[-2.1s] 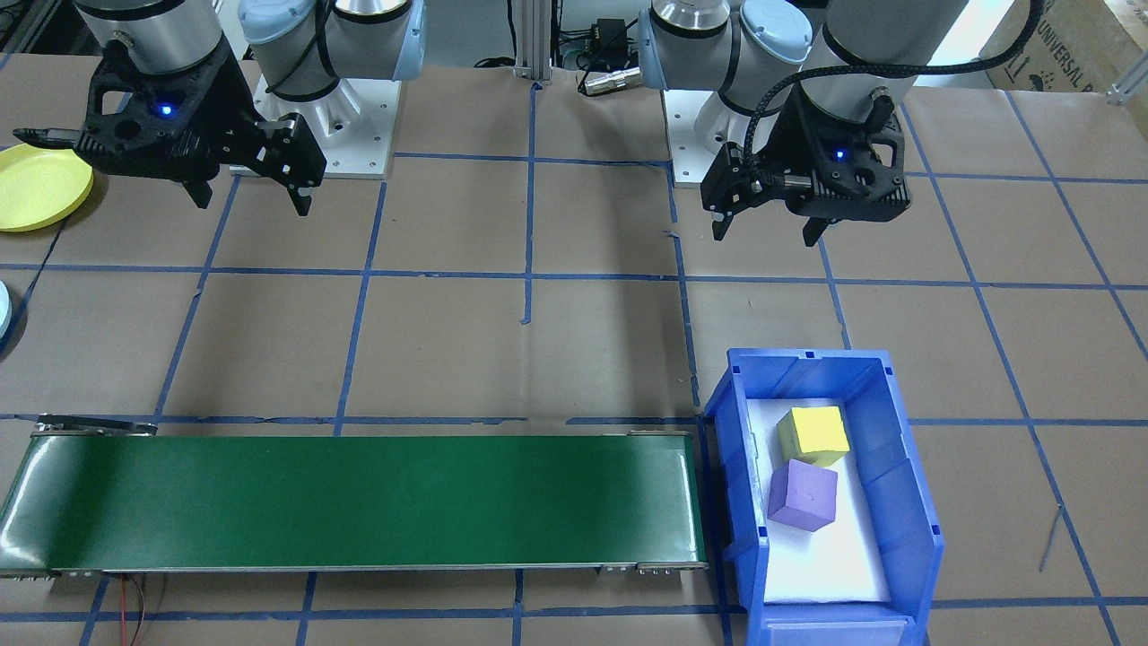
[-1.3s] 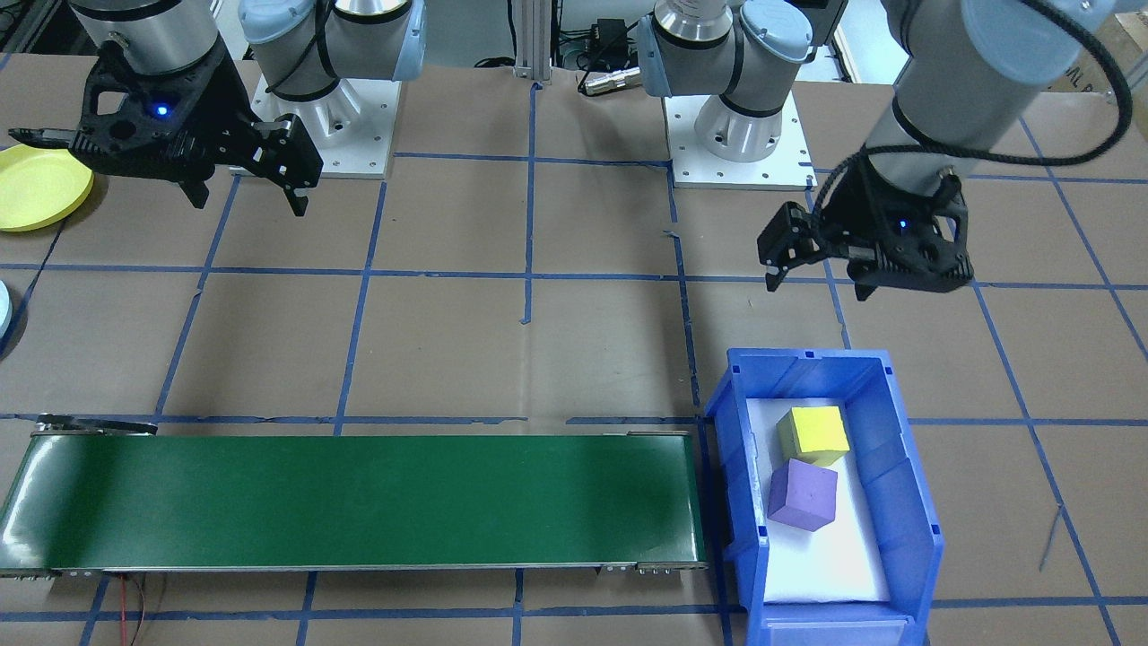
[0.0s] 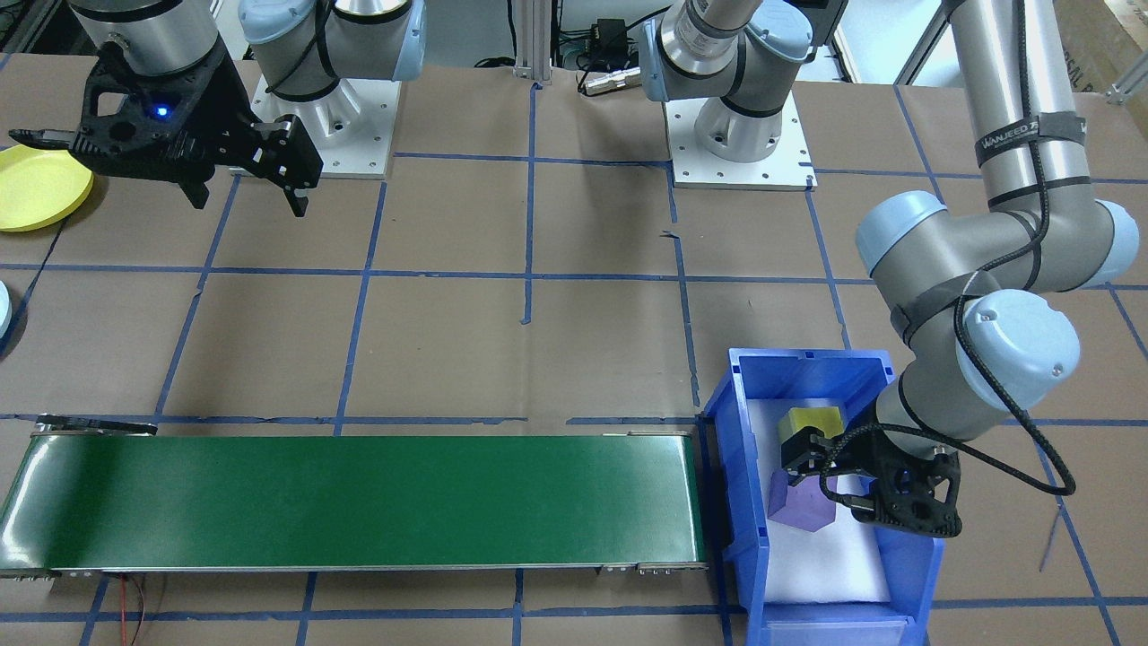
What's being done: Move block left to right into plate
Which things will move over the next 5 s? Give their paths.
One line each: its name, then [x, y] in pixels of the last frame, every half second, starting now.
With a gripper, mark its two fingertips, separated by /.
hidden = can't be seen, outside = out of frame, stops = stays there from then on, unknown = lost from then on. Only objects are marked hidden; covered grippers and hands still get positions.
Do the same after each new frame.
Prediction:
purple block: [802, 495] [802, 495] [806, 498] [819, 507] [792, 498] [700, 459] [624, 431] [633, 465] [638, 495] [624, 502] [595, 502]
left gripper: [199, 208]/[300, 215] [199, 208]/[300, 215] [199, 208]/[300, 216] [199, 208]/[300, 217] [199, 208]/[300, 217] [198, 209]/[300, 217] [197, 210]/[299, 217] [197, 210]/[299, 217] [197, 210]/[298, 217] [194, 210]/[294, 217] [152, 209]/[251, 220]
right gripper: [791, 486]/[861, 511] [782, 483]/[848, 512] [781, 483]/[843, 513] [794, 491]/[855, 514] [767, 479]/[829, 497] [676, 436]/[739, 451] [600, 405]/[663, 417] [608, 440]/[670, 455] [611, 467]/[675, 486] [607, 462]/[675, 483] [676, 447]/[749, 466]

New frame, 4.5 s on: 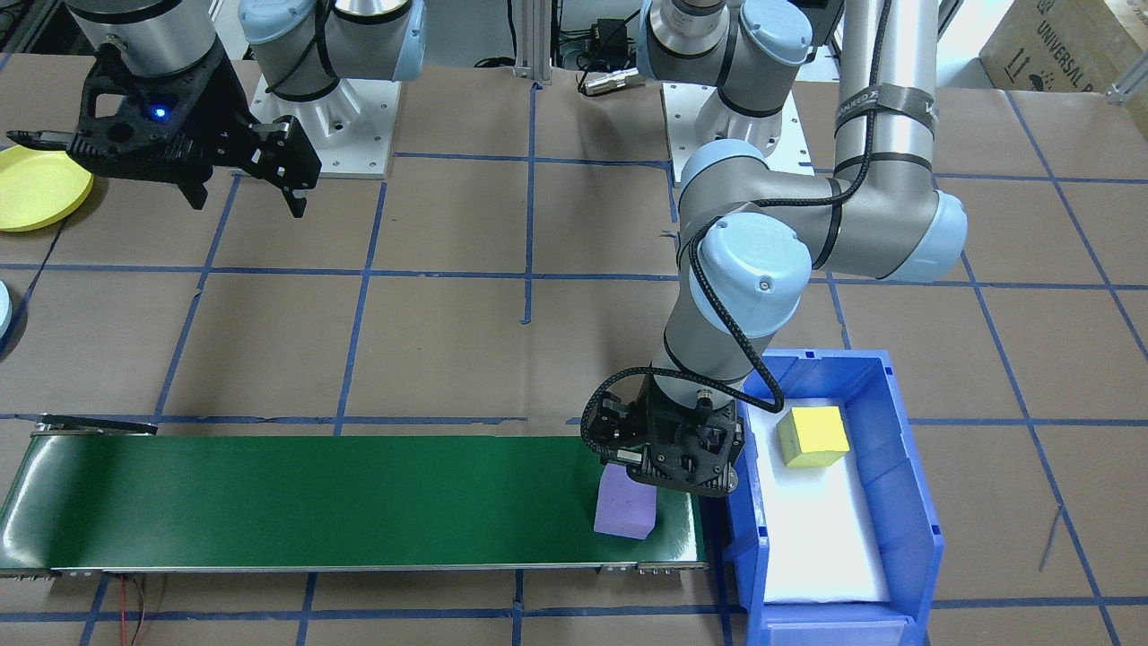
purple block: [626, 502] [597, 502] [568, 502] [539, 502] [510, 502] [480, 502] [451, 503] [420, 504] [390, 504] [360, 504] [329, 504]
yellow block: [813, 436] [813, 436] [813, 436] [813, 436] [813, 436] [813, 436] [814, 438] [815, 440] [817, 441] [818, 442] [761, 446]
left gripper: [197, 210]/[298, 217] [155, 209]/[255, 220] [114, 207]/[212, 222] [74, 221]/[169, 238] [43, 287]/[129, 302] [13, 354]/[89, 367] [14, 391]/[87, 400] [29, 417]/[102, 421] [43, 443]/[114, 443] [52, 469]/[120, 469] [55, 475]/[122, 477]
right gripper: [601, 463]/[669, 484] [670, 448]/[742, 468] [740, 433]/[816, 451] [794, 422]/[872, 439] [789, 422]/[862, 442] [784, 422]/[853, 446] [785, 430]/[851, 452] [788, 441]/[851, 459] [793, 448]/[855, 460] [799, 440]/[861, 440] [739, 442]/[802, 445]

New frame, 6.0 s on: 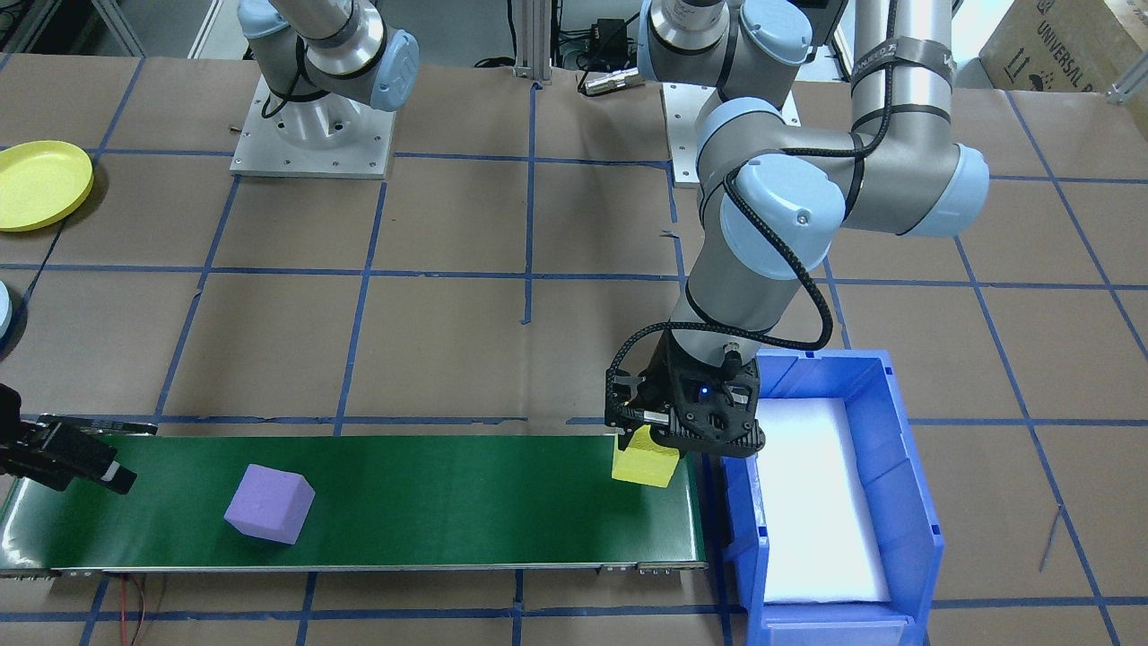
purple block: [269, 504] [241, 504] [212, 504] [182, 504] [151, 504] [120, 505] [93, 506] hidden hidden hidden hidden
yellow block: [646, 454] [640, 469] [627, 479] [598, 478] [568, 477] [539, 477] [509, 477] [480, 477] [451, 477] [421, 478] [392, 479]
left gripper: [59, 488]/[126, 492] [65, 486]/[130, 490] [67, 487]/[131, 492] [62, 495]/[124, 504] [58, 503]/[118, 516] [59, 502]/[118, 517] [61, 499]/[120, 515] outside outside outside outside
right gripper: [621, 445]/[683, 454] [616, 454]/[680, 464] [625, 431]/[694, 441] [660, 346]/[743, 353] [695, 261]/[791, 265] [715, 225]/[813, 228] [730, 203]/[827, 207] [728, 206]/[824, 210] stops

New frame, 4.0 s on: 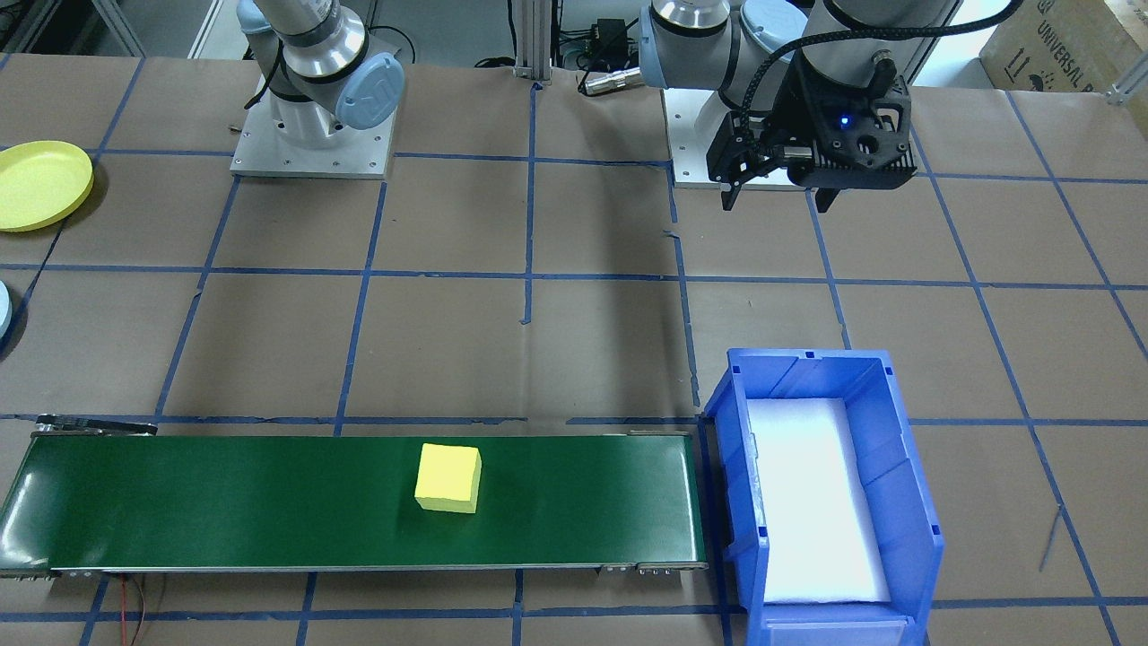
yellow block: [448, 477] [419, 478] [390, 479] [361, 479] [331, 479] [302, 479] [272, 479] [242, 479] [211, 479] [181, 479] [150, 479]
left gripper: outside outside outside outside outside [0, 434]/[20, 441] [23, 446]/[58, 446] [45, 458]/[96, 451] [60, 470]/[119, 459] [65, 480]/[123, 471] [70, 490]/[127, 482]

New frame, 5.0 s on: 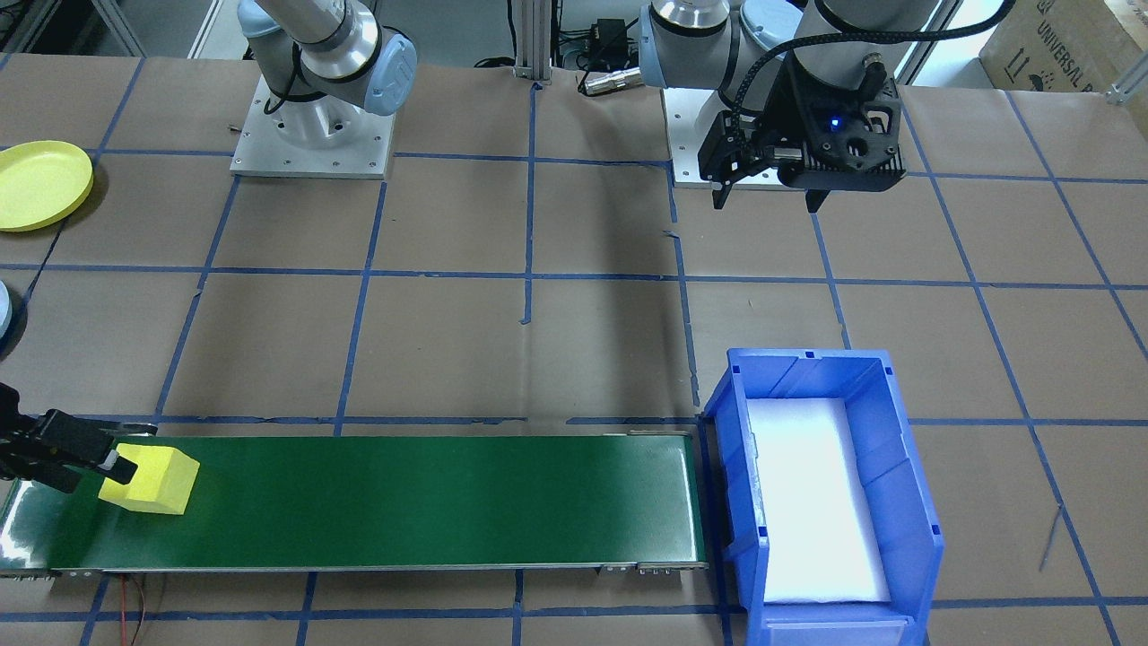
yellow block: [149, 479] [118, 479] [85, 472] [49, 449] [23, 396] [11, 294] [4, 206] [21, 193] [37, 180] stops
left gripper: [70, 490]/[127, 483] [60, 488]/[122, 488] [45, 478]/[107, 485] [20, 453]/[72, 464] [3, 398]/[44, 412] [1, 291]/[29, 309] [0, 199]/[17, 219] [2, 183]/[20, 199] [3, 167]/[24, 179] outside outside

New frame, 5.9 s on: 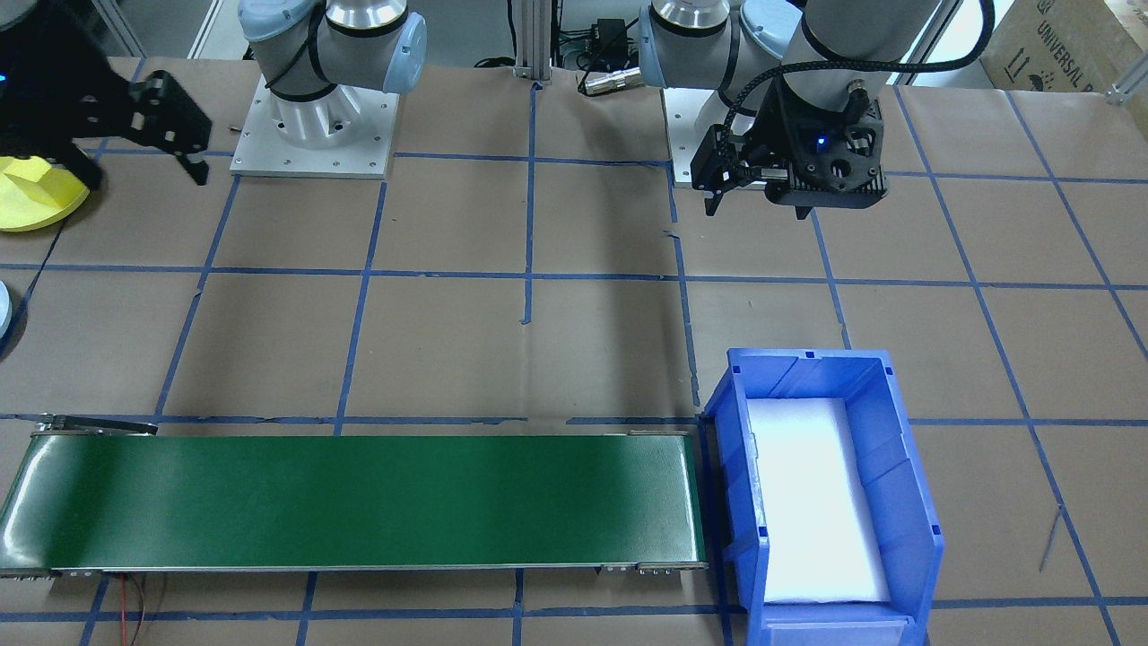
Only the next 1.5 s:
left gripper: [97, 187]/[203, 183] [178, 199]/[284, 195] [232, 208]/[337, 203] [230, 208]/[334, 203]

